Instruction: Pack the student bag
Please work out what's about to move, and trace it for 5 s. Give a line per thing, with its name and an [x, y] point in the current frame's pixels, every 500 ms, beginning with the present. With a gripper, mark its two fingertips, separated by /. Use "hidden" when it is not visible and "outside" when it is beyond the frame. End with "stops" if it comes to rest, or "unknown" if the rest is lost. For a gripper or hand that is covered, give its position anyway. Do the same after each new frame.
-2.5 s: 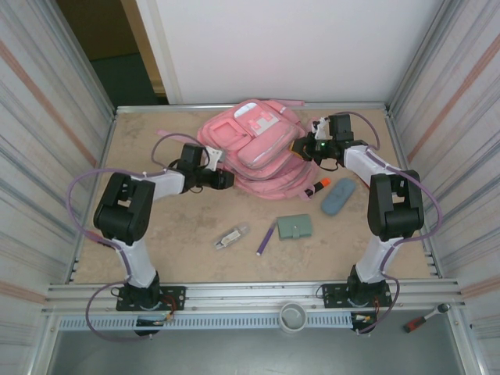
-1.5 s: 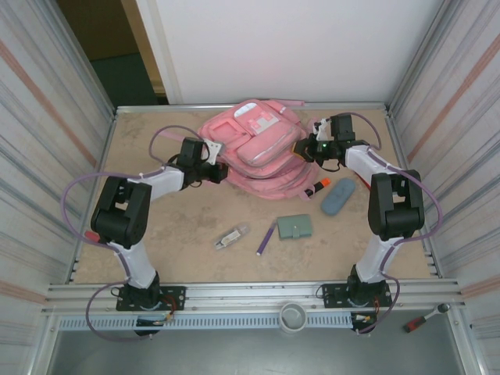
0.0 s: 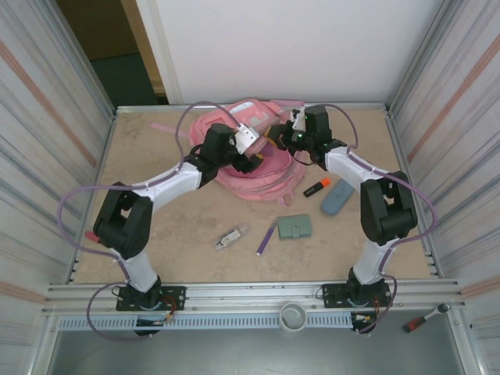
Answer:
blue glasses case: [338, 196] [338, 196] [338, 196] [338, 196] [296, 161] [258, 152] [243, 146] stops
robot's left gripper: [243, 138]/[260, 156] [244, 141]/[246, 143] [242, 144]/[244, 146] [242, 145]/[244, 147] [237, 138]/[239, 139] [238, 128]/[240, 129] [237, 121]/[239, 122] [237, 122]/[240, 123] [238, 128]/[240, 129] stops
robot's right gripper: [265, 134]/[265, 135] [291, 143]/[306, 152] [324, 189]/[349, 199] [330, 194]/[344, 201] [284, 160]/[299, 161] [251, 153]/[264, 154] [235, 138]/[250, 144] [256, 157]/[275, 161] [236, 231]/[251, 212] [272, 217]/[298, 207] [289, 227]/[313, 227]

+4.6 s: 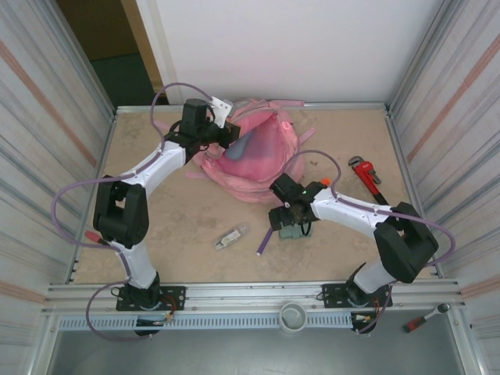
green wallet: [295, 227] [294, 227] [291, 227] [287, 199] [283, 170] [269, 148] [258, 140] hidden hidden hidden hidden
black and orange highlighter: [316, 187] [316, 187] [316, 187] [316, 187] [316, 187] [316, 187] [316, 187] [316, 187] [316, 187] [322, 184] [328, 182]
robot's left gripper: [238, 128]/[240, 129] [238, 128]/[240, 129] [238, 128]/[240, 129] [238, 129]/[240, 130] [238, 129]/[240, 130] [239, 129]/[241, 131] [239, 130]/[241, 131] [241, 142]/[245, 145] [190, 138]/[207, 138] [215, 136]/[228, 134] [213, 161]/[224, 159]
robot's right gripper: [278, 222]/[304, 215] [292, 226]/[312, 227] [296, 223]/[306, 226] [295, 214]/[295, 214] [298, 173]/[298, 173] [275, 139]/[275, 139] [264, 134]/[270, 138] [286, 161]/[298, 164] [241, 183]/[252, 182] [252, 188]/[262, 187] [278, 172]/[289, 172]

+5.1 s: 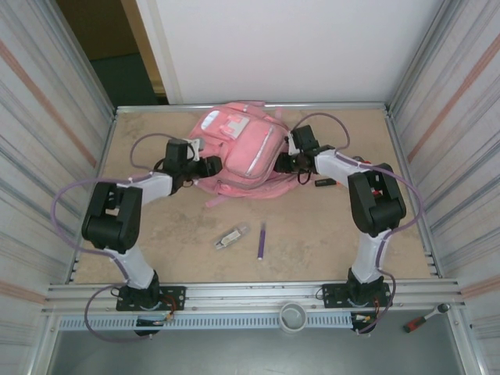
robot's left gripper: [210, 166]/[221, 164] [199, 166]/[211, 164] [195, 167]/[206, 164] [196, 167]/[207, 164] [196, 166]/[207, 164] [196, 167]/[205, 164] [194, 168]/[200, 166] stops
robot's right gripper: [276, 166]/[287, 166] [256, 172]/[268, 169] [215, 196]/[223, 195] [212, 192]/[217, 192] [212, 189]/[217, 188] [219, 190]/[219, 190] [232, 191]/[232, 191] [252, 187]/[252, 187] [222, 196]/[230, 196] [218, 189]/[225, 190] [215, 186]/[221, 189]

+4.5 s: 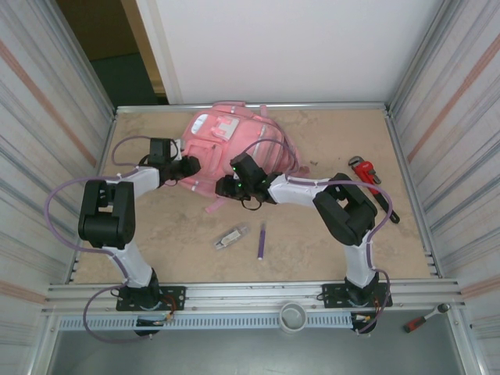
pink backpack: [239, 152] [239, 152] [238, 152] [238, 152] [238, 152] [234, 151] [230, 151] [229, 151] [230, 151] [230, 152] [231, 155]
robot's left gripper: [193, 168]/[198, 166] [192, 167]/[197, 165] [192, 167]/[197, 165] [192, 167]/[197, 165] [192, 167]/[193, 167] [191, 166]/[196, 165] [214, 158]/[226, 165] [244, 176]/[248, 186] [249, 175]/[251, 182] [247, 179]/[247, 180] [243, 181]/[243, 182]
robot's right gripper: [218, 189]/[225, 190] [216, 186]/[221, 189] [216, 186]/[221, 189] [219, 187]/[221, 188] [235, 191]/[235, 191] [261, 186]/[262, 186] [257, 185]/[257, 185] [257, 185]/[257, 185] [258, 185]/[258, 185] [271, 179]/[271, 179] [276, 176]/[276, 176]

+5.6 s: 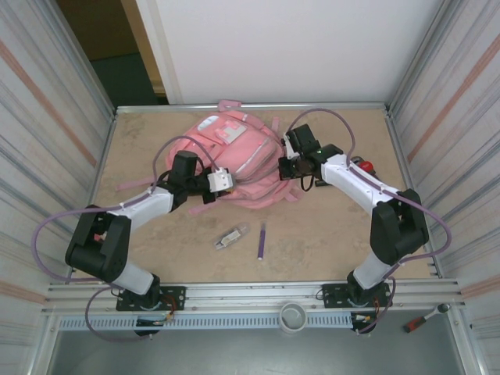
robot's left gripper: [231, 182]/[232, 187] [243, 182]/[247, 201] [262, 175]/[264, 187] [260, 180]/[261, 185] [253, 183]/[254, 185] [242, 183]/[242, 186] [231, 183]/[231, 185] [228, 183]/[228, 186] [227, 185]/[227, 188] [226, 183]/[226, 186] [238, 186]/[238, 188]
robot's right gripper: [284, 170]/[284, 170] [274, 177]/[274, 177] [269, 182]/[269, 182] [270, 182]/[270, 182] [275, 180]/[275, 180] [286, 174]/[286, 174] [285, 166]/[285, 166] [279, 155]/[279, 155] [272, 146]/[272, 146] [265, 140]/[265, 140] [298, 141]/[309, 140]

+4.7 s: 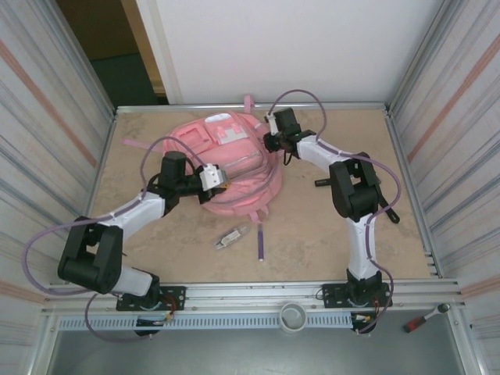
pink backpack: [227, 161] [227, 162] [228, 162] [236, 159] [240, 158] [237, 158] [237, 157] stops
clear plastic case with white label: [231, 237] [231, 237] [231, 237] [223, 243] [218, 248] stops
robot's left gripper: [230, 182]/[230, 184] [228, 181]/[231, 189] [188, 166]/[206, 167] [210, 154]/[224, 151] [208, 134]/[223, 131] [193, 138]/[211, 136] [230, 186]/[244, 187] [225, 183]/[240, 182] [234, 184]/[247, 184] [239, 182]/[257, 181] [238, 179]/[254, 175]
robot's right gripper: [269, 140]/[273, 138] [298, 142]/[309, 142] [277, 162]/[286, 163] [274, 180]/[281, 181] [243, 195]/[250, 194] [258, 175]/[268, 169] [265, 156]/[276, 152] [269, 149]/[277, 148] [262, 172]/[270, 171] [271, 143]/[280, 142] [271, 144]/[280, 144]

